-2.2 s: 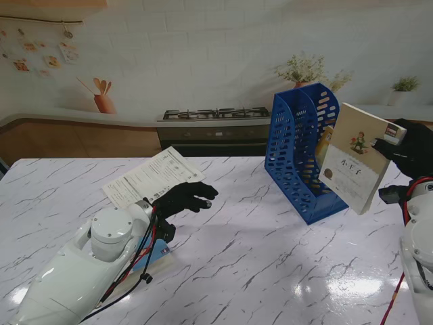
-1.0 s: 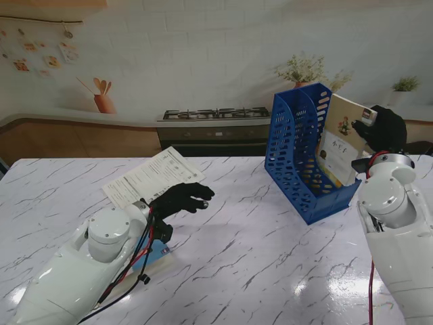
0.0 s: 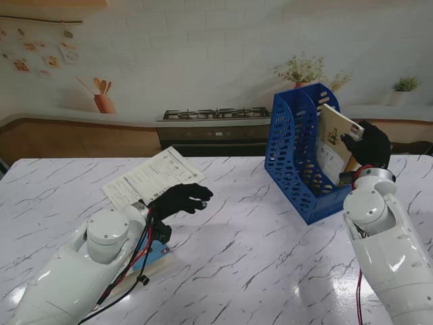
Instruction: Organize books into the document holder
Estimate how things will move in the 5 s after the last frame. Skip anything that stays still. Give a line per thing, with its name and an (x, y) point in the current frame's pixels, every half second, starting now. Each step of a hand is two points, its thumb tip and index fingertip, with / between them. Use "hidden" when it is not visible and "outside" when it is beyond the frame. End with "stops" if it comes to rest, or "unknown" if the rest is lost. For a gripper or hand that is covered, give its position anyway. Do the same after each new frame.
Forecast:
beige illustrated book: (338, 145) (336, 151) (336, 155) (337, 159) (339, 162) stops
left robot hand: (205, 204)/(212, 194) (204, 205)/(212, 195) (205, 205)/(212, 196) (206, 205)/(213, 196) (206, 206)/(213, 196) (204, 206)/(212, 196) (202, 207)/(210, 196) (200, 208)/(207, 197) (198, 210)/(204, 199) (184, 216)/(189, 205) (159, 233)/(161, 225)
right robot hand: (342, 137)/(355, 125) (339, 147)/(352, 134) (341, 155)/(350, 138) (344, 151)/(347, 138) (342, 143)/(350, 129) (324, 146)/(333, 128) (299, 158)/(306, 139) (275, 181)/(277, 166) (262, 198)/(263, 188) (259, 203)/(260, 196) (258, 205)/(258, 198)

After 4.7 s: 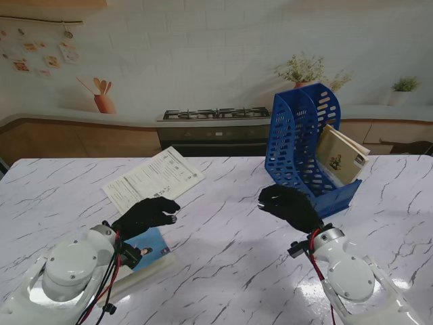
blue and white book: (129, 263) (129, 263) (132, 265) (135, 266) (137, 267) (140, 269) (142, 270) (144, 271) (143, 270) (146, 270) (164, 270)
left robot hand: (175, 219)/(179, 208) (149, 242)/(149, 237) (142, 256)/(141, 251) (152, 258)/(152, 254) (162, 257)/(164, 253) (148, 261)/(150, 257) (134, 265)/(135, 261) (136, 264)/(136, 261) (135, 259)/(133, 254) (125, 264)/(123, 257) (143, 270)/(143, 262)
right robot hand: (258, 204)/(259, 197) (257, 205)/(257, 199) (256, 206)/(257, 200) (256, 206)/(256, 200) (256, 206)/(256, 200) (256, 205)/(255, 201) (255, 205)/(254, 201) (255, 204)/(253, 201) (256, 204)/(254, 201) (255, 206)/(253, 202) (253, 212)/(252, 208)

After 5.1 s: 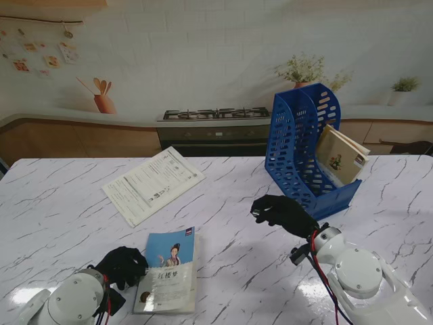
blue and white book: (168, 270) (193, 269) (202, 270) (203, 270) (207, 270) (228, 268) (245, 265) stops
left robot hand: (146, 271)/(147, 263) (171, 261)/(171, 255) (192, 259)/(193, 254) (197, 264)/(198, 259) (183, 263)/(183, 258) (203, 260)/(202, 254) (218, 252)/(218, 247) (214, 239)/(212, 241) (210, 234)/(202, 244) (217, 233)/(211, 246) (218, 230)/(214, 244)
right robot hand: (253, 213)/(252, 209) (254, 225)/(253, 221) (256, 231)/(256, 228) (250, 238)/(251, 245) (241, 244)/(241, 251) (249, 243)/(248, 249) (260, 239)/(261, 245) (270, 233)/(276, 238) (261, 230)/(273, 239) (253, 227)/(266, 238) (253, 228)/(265, 238)

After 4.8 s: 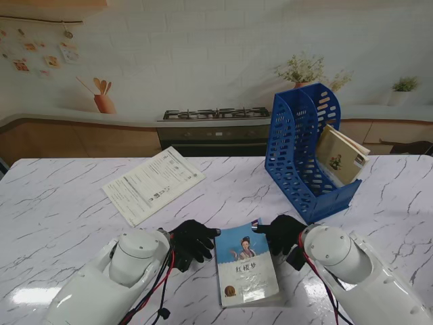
blue and white book: (246, 263) (246, 262) (243, 260) (242, 259) (243, 259) (242, 260) (239, 261) (238, 260) (237, 261) (237, 264) (236, 267)
left robot hand: (219, 232)/(213, 246) (216, 228)/(215, 239) (217, 227)/(218, 235) (219, 227)/(222, 239) (222, 235)/(220, 244) (222, 238)/(215, 247) (217, 236)/(209, 247) (215, 231)/(211, 241) (215, 230)/(214, 238) (221, 240)/(219, 242) (227, 249)/(223, 246)
right robot hand: (253, 227)/(265, 238) (252, 229)/(263, 238) (253, 229)/(263, 238) (252, 229)/(262, 238) (252, 229)/(262, 238) (252, 229)/(262, 238) (252, 230)/(260, 238) (250, 230)/(259, 238) (248, 230)/(258, 238) (245, 231)/(255, 239) (242, 232)/(252, 240)

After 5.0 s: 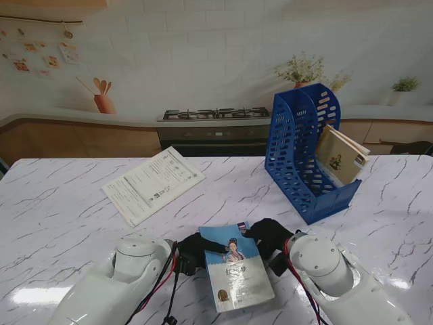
blue and white book: (236, 267) (233, 259) (229, 233) (234, 226) (238, 222) (240, 221) (242, 219) (246, 217) (262, 201) (292, 176) (317, 165)
left robot hand: (227, 249)/(223, 246) (226, 242)/(222, 238) (224, 217)/(220, 211) (231, 210)/(226, 204) (237, 207)/(231, 199) (240, 206)/(235, 197) (243, 203)/(239, 193) (245, 199)/(243, 185) (236, 187)/(241, 177) (226, 191)/(233, 183) (221, 194)/(228, 188)
right robot hand: (242, 232)/(252, 240) (250, 225)/(256, 230) (254, 195)/(259, 191) (251, 180)/(253, 172) (249, 177)/(248, 166) (249, 184)/(248, 173) (253, 187)/(251, 175) (256, 188)/(256, 175) (274, 170)/(276, 159) (307, 146)/(312, 133) (333, 136)/(339, 123)

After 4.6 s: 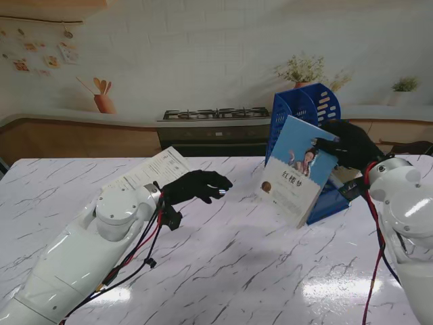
blue and white book: (298, 171) (322, 163) (346, 154) (357, 148) (348, 143) (343, 142) (339, 142) (336, 139) (336, 137) (336, 136) (334, 151)
left robot hand: (224, 192)/(232, 185) (220, 194)/(226, 188) (215, 197)/(221, 192) (213, 199)/(218, 194) (212, 200)/(217, 196) stops
right robot hand: (313, 142)/(319, 129) (338, 135)/(344, 122) (363, 128)/(370, 115) (372, 124)/(380, 111) (360, 121)/(368, 108) (353, 121)/(360, 108) (348, 122)/(354, 109) (342, 120)/(346, 107) (342, 118)/(347, 105) (342, 118)/(347, 105) (334, 137)/(339, 124)

